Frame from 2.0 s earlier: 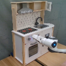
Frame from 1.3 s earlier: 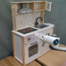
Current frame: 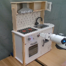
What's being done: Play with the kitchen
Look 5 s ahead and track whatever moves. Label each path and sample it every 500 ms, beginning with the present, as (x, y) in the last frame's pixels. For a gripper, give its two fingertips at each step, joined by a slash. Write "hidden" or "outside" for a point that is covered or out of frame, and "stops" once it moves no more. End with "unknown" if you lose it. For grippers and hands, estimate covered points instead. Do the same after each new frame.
gripper: (40, 34)/(44, 34) (41, 34)/(45, 34) (41, 36)/(45, 35) (41, 37)/(45, 35) (40, 36)/(43, 34) (39, 36)/(42, 34) (37, 37)/(41, 35) (37, 36)/(38, 36) (38, 36)/(38, 36) stops

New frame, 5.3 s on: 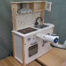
gripper: (38, 36)/(38, 36) (38, 36)/(38, 36) (38, 36)/(38, 36) (38, 36)/(38, 36) (37, 34)/(39, 38) (37, 36)/(39, 40) (36, 37)/(39, 40) (36, 36)/(39, 39) (36, 36)/(39, 38) (37, 35)/(40, 37) (38, 36)/(41, 36)

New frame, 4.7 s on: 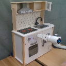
gripper: (37, 35)/(40, 37) (38, 36)/(41, 36) (39, 36)/(43, 36) (40, 37)/(44, 37) (42, 38)/(46, 37) (44, 37)/(48, 37) (44, 36)/(48, 37) (44, 35)/(47, 37) (43, 35)/(46, 37) (43, 34)/(45, 37) (42, 33)/(44, 36)

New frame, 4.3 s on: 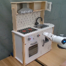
gripper: (43, 35)/(46, 37) (42, 34)/(45, 36) (41, 33)/(43, 36) (40, 34)/(42, 37) (38, 34)/(40, 38) (37, 35)/(38, 36) (38, 36)/(38, 36) stops

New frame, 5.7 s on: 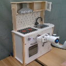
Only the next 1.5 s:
gripper: (38, 36)/(38, 36) (37, 36)/(39, 36) (37, 37)/(40, 35) (37, 35)/(41, 34)

